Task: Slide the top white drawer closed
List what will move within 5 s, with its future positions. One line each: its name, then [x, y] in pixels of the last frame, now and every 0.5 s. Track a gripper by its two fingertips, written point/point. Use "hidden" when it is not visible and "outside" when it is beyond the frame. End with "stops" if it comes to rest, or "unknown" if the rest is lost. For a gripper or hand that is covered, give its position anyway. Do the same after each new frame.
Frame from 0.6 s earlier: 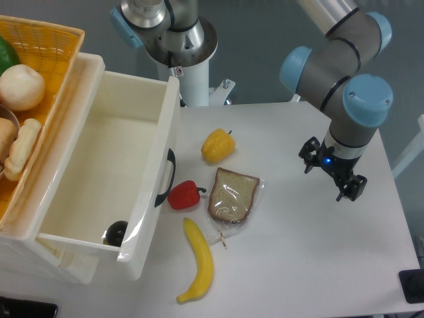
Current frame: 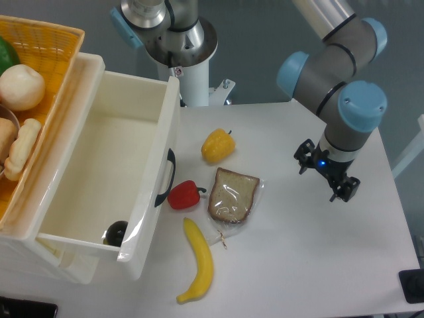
white drawer with black handle: [110, 170] [110, 170] [110, 170] [110, 170] [110, 170] [110, 170] [109, 169] [100, 168] [83, 166] [62, 162] [51, 161]
shiny black ball: [117, 234] [117, 234] [117, 234] [117, 234] [117, 234] [117, 234] [115, 234] [106, 232] [89, 229] [67, 226] hidden
gripper: [332, 198]/[304, 173] [317, 186]/[288, 163] [299, 185]/[277, 172] [254, 184]/[250, 182] [207, 184]/[206, 184] [184, 190]/[183, 189] [175, 189]/[174, 188] [166, 185]/[165, 184] [149, 183]/[148, 182] [128, 181]/[127, 181] [110, 179]/[109, 179]

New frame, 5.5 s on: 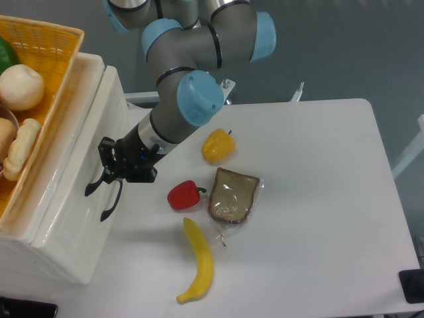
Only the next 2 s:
gripper: [108, 179]/[107, 178] [121, 185]/[109, 177] [195, 204]/[157, 186] [286, 195]/[248, 187] [339, 181]/[303, 167]

